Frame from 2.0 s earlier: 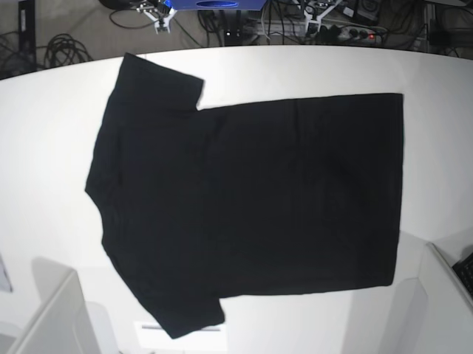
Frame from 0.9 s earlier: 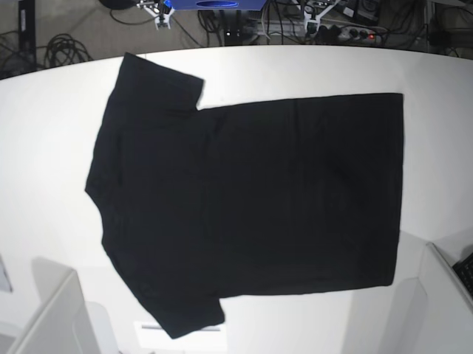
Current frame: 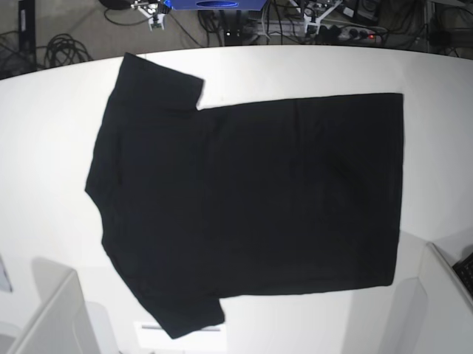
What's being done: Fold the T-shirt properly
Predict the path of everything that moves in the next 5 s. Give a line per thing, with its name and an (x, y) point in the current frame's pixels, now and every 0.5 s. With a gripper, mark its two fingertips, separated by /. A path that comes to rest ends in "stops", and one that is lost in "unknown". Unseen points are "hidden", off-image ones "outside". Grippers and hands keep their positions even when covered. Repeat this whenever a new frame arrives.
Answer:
robot's left gripper: (306, 4)/(306, 4) outside outside (310, 3)/(310, 3) (310, 6)/(310, 6) outside (315, 4)/(315, 4) outside (369, 15)/(369, 15) (395, 53)/(395, 53) (427, 67)/(407, 71)
robot's right gripper: outside outside outside (162, 6)/(162, 6) (162, 3)/(162, 3) (162, 4)/(162, 4) (162, 4)/(162, 4) outside outside (68, 58)/(68, 58) (113, 101)/(92, 94)

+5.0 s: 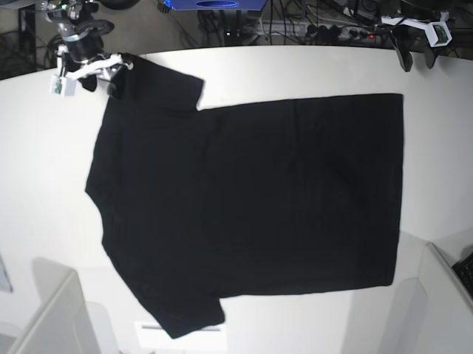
black T-shirt: (241, 197) (241, 197) (241, 197) (241, 197) (241, 197) (240, 193) (238, 186) (239, 177) (239, 175) (240, 177) (242, 181)
robot's left gripper: (427, 67)/(407, 71) (452, 65)/(435, 73) (439, 77)/(423, 86) (420, 88)/(404, 97) (403, 106)/(387, 114) (393, 114)/(393, 114) (390, 103)/(389, 104) (392, 85)/(392, 85) (401, 98)/(400, 98) (399, 107)/(399, 107) (396, 121)/(395, 122)
robot's right gripper: (113, 101)/(92, 94) (111, 106)/(93, 96) (134, 101)/(115, 92) (128, 92)/(127, 92) (128, 92)/(127, 92) (125, 92)/(124, 92) (121, 82)/(121, 81) (119, 71)/(119, 71) (117, 91)/(116, 91) (115, 114)/(114, 114) (119, 144)/(119, 144)

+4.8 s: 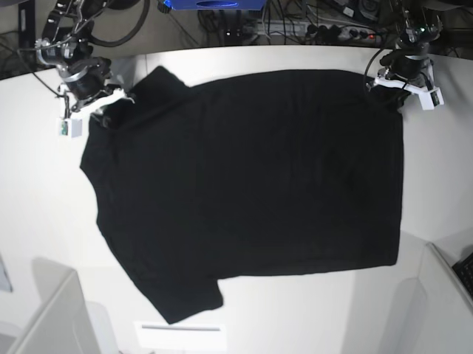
black T-shirt: (240, 178) (244, 186) (245, 195) (245, 204) (245, 207) (246, 208) (247, 209) (248, 212) stops
robot's left gripper: (390, 112)/(389, 112) (400, 130)/(399, 130) (402, 139)/(401, 139) (407, 142)/(406, 142) (412, 147)/(411, 148) (408, 156)/(408, 157) (406, 157)/(406, 158) (409, 156)/(409, 157) (408, 160)/(408, 161) (427, 148)/(412, 170) (431, 110)/(415, 132)
robot's right gripper: (113, 131)/(112, 130) (121, 161)/(120, 161) (123, 179)/(123, 179) (125, 194)/(125, 194) (137, 206)/(136, 206) (138, 215)/(138, 215) (143, 222)/(143, 222) (135, 221)/(135, 221) (137, 218)/(137, 218) (134, 221)/(122, 215) (108, 171)/(94, 157)

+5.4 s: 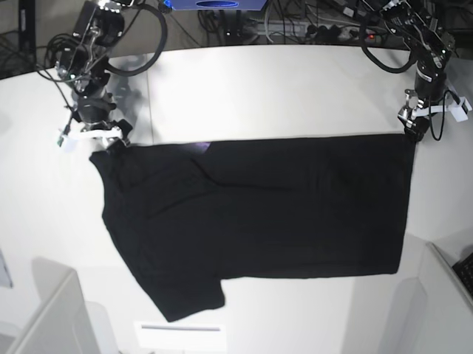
black T-shirt: (248, 212) (248, 212) (248, 212) (248, 211) (246, 200) (244, 174) (243, 153) (243, 143) stops
robot's left gripper: (428, 120)/(413, 143) (422, 132)/(409, 155) (420, 142)/(407, 164) (405, 151)/(404, 152) (406, 138)/(405, 139) (410, 109)/(409, 110) (410, 89)/(409, 90) (410, 81)/(409, 82) (420, 73)/(397, 89) (458, 101)/(433, 120) (435, 128)/(435, 128)
robot's right gripper: (112, 158)/(98, 144) (115, 169)/(103, 154) (118, 177)/(106, 162) (114, 175)/(106, 163) (101, 152)/(100, 151) (95, 124)/(94, 123) (92, 100)/(92, 100) (93, 93)/(92, 92) (99, 94)/(84, 81) (84, 147)/(66, 135) (118, 227)/(100, 215)

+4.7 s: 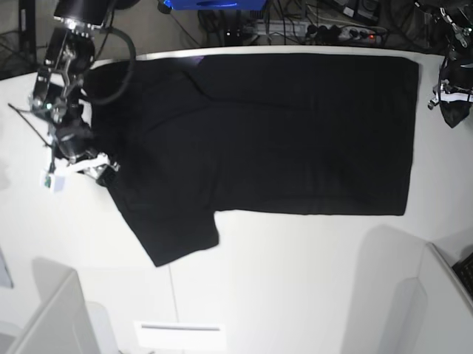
robot's left gripper: (457, 121)/(449, 127) (427, 129)/(427, 129) (428, 128)/(427, 128) (428, 128)/(428, 128) (448, 138)/(428, 150) (437, 173)/(414, 187) (428, 203)/(403, 215) (406, 218)/(380, 227) (394, 218)/(394, 219) (400, 218)/(399, 218) (406, 215)/(405, 215)
robot's right gripper: (103, 185)/(85, 174) (122, 249)/(103, 235) (134, 246)/(112, 237) (148, 240)/(138, 237) (143, 237)/(143, 237) (144, 238)/(143, 238) (145, 239)/(144, 239) (144, 239)/(143, 239) (142, 239)/(141, 239) (143, 237)/(142, 237) (142, 242)/(142, 242)

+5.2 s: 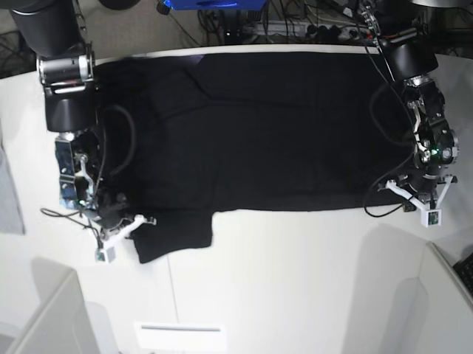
black T-shirt: (244, 139) (244, 133) (245, 127) (244, 117) (248, 110) (251, 103) (250, 100) (247, 98) (248, 99) (249, 109) (251, 125)
robot's left gripper: (406, 211)/(405, 211) (405, 199)/(404, 199) (405, 183)/(404, 183) (406, 157)/(405, 157) (424, 144)/(423, 144) (431, 132)/(430, 132) (427, 108)/(426, 108) (419, 97)/(418, 97) (443, 99)/(420, 100) (403, 99)/(403, 99) (397, 144)/(397, 144)
robot's right gripper: (137, 241)/(136, 241) (129, 227)/(129, 227) (129, 219)/(129, 219) (121, 197)/(120, 197) (113, 187)/(112, 187) (103, 158)/(103, 158) (102, 136)/(102, 136) (98, 116)/(98, 116) (107, 121)/(96, 118) (125, 116)/(125, 116) (116, 159)/(116, 159)

